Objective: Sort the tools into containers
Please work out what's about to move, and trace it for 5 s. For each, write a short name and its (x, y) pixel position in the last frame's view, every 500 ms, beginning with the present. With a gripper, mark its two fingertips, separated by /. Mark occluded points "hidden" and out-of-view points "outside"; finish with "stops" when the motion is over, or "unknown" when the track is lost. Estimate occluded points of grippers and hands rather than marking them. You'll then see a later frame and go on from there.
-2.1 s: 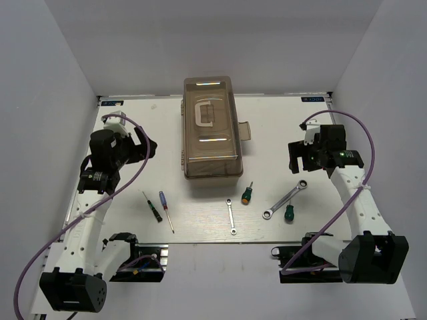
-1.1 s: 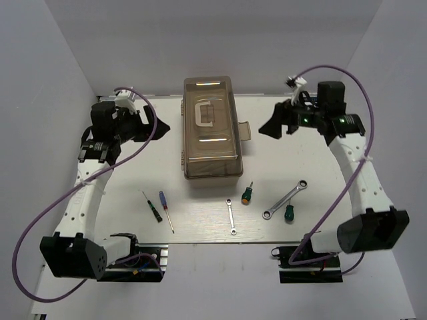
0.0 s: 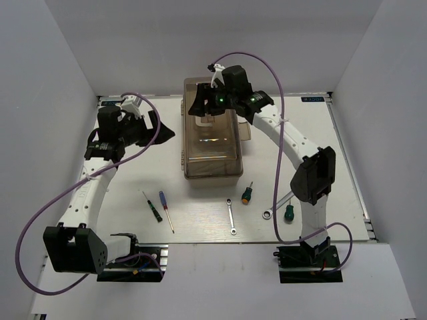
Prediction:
robot's left gripper: (158, 135)/(173, 133) (158, 136)/(174, 134) (158, 135)/(174, 134) (161, 131)/(176, 130) (168, 126)/(180, 125) (178, 121)/(187, 120) (187, 118)/(195, 118) (194, 118)/(201, 118) (194, 115)/(203, 115) (199, 116)/(206, 116) (204, 116)/(209, 116)
robot's right gripper: (189, 112)/(202, 111) (189, 111)/(202, 111) (189, 114)/(202, 115) (188, 113)/(200, 115) (189, 112)/(200, 115) (190, 111)/(200, 114) (191, 111)/(200, 114) (192, 110)/(200, 114) (192, 109)/(200, 113) (192, 108)/(200, 112) (198, 103)/(208, 108)

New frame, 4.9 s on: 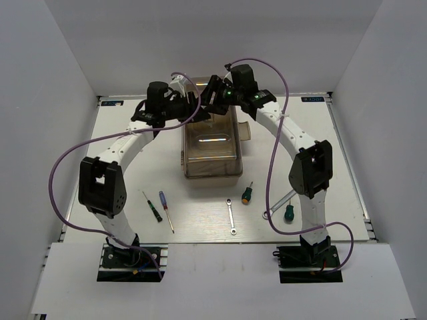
beige toolbox with translucent lid: (212, 130) (212, 130) (212, 129) (212, 128) (211, 125) (209, 122) (205, 122) (201, 122) (193, 131) stops
robot's left gripper: (204, 117)/(210, 116) (203, 117)/(206, 116) (205, 116)/(207, 115) (207, 115)/(209, 114) (207, 114)/(209, 113) (185, 101)/(186, 100) (157, 114)/(159, 112) (133, 123)/(149, 113) (115, 132)/(131, 121) (139, 154)/(140, 154) (143, 197)/(156, 193)
robot's right gripper: (194, 103)/(204, 109) (231, 91)/(243, 95) (249, 119)/(260, 123) (244, 129)/(253, 133) (247, 135)/(247, 135) (252, 131)/(253, 131) (259, 129)/(259, 130) (259, 124)/(266, 128) (271, 122)/(283, 127) (292, 158)/(292, 158) (290, 188)/(301, 186)

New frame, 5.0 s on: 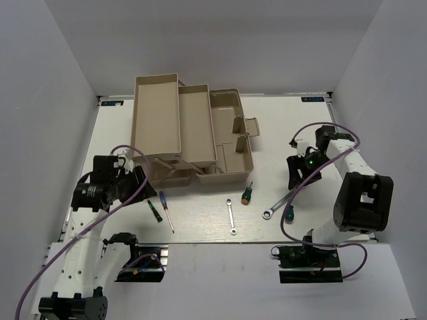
robot's left gripper: (144, 198)/(156, 193) (149, 215)/(159, 211) (151, 206)/(159, 202) (128, 138)/(141, 136) (133, 78)/(152, 76) (194, 89)/(209, 93) (220, 168)/(228, 172) (184, 193)/(195, 193) (176, 209)/(189, 209) (163, 216)/(175, 214) (153, 223)/(164, 219)
robot's right gripper: (290, 188)/(301, 186) (287, 191)/(290, 185) (278, 186)/(282, 180) (274, 179)/(283, 166) (273, 164)/(283, 153) (273, 165)/(284, 153) (276, 172)/(287, 161) (275, 176)/(286, 165) (275, 180)/(286, 169) stops

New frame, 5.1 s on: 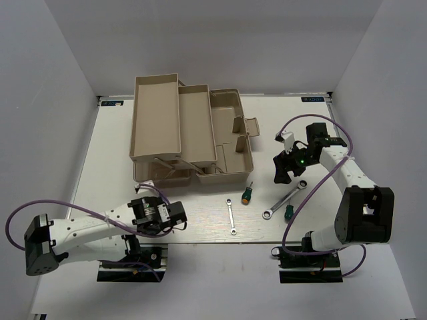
thin black and green screwdriver: hidden hidden hidden (153, 207) (153, 207) (155, 206) (170, 205) (204, 207) hidden hidden (240, 125)
robot's left gripper: (149, 224)/(161, 221) (150, 221)/(161, 216) (152, 214)/(163, 210) (152, 214)/(161, 209) (154, 213)/(159, 211) (154, 216)/(157, 214) (173, 209)/(176, 209) (200, 213)/(203, 214) (232, 204)/(234, 206) (235, 149)/(238, 150) (234, 135)/(237, 136)

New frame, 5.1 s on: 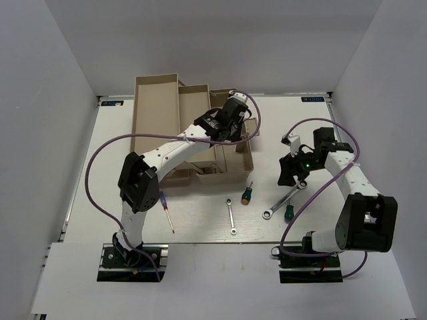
thin black and green screwdriver: (240, 125) (241, 126) hidden hidden hidden (153, 122) stops
robot's left gripper: (234, 134)/(237, 134) (231, 133)/(234, 133) (202, 113)/(205, 113) (195, 114)/(198, 114) (190, 95)/(194, 94) (152, 117)/(156, 116) (160, 107)/(165, 106) (211, 167)/(216, 169) (177, 211)/(194, 215) (163, 217)/(182, 217) (159, 215)/(177, 213)

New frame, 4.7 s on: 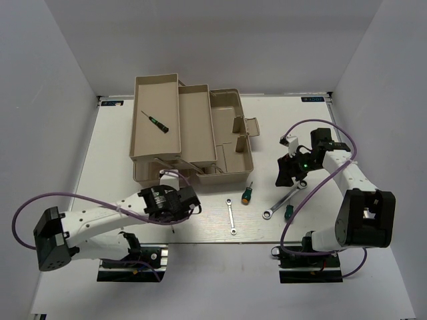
blue and red screwdriver: (166, 210) (166, 210) (166, 210) (169, 210) (173, 213) (187, 216) hidden (159, 119) (156, 121) (150, 127) (145, 132)
robot's left gripper: (162, 213)/(181, 212) (157, 215)/(174, 212) (157, 211)/(171, 207) (162, 203)/(165, 201) (171, 204)/(174, 204) (195, 208)/(198, 209) (224, 145)/(227, 147) (165, 107)/(169, 107) (149, 108)/(161, 106) (143, 106)/(161, 103) (134, 121)/(153, 118)
robot's right gripper: (276, 184)/(285, 177) (276, 185)/(285, 177) (276, 185)/(285, 178) (276, 186)/(285, 180) (277, 184)/(286, 178) (277, 184)/(286, 177) (278, 183)/(284, 179) (269, 186)/(274, 181) (252, 195)/(263, 191) (244, 197)/(260, 197) (241, 193)/(254, 195)

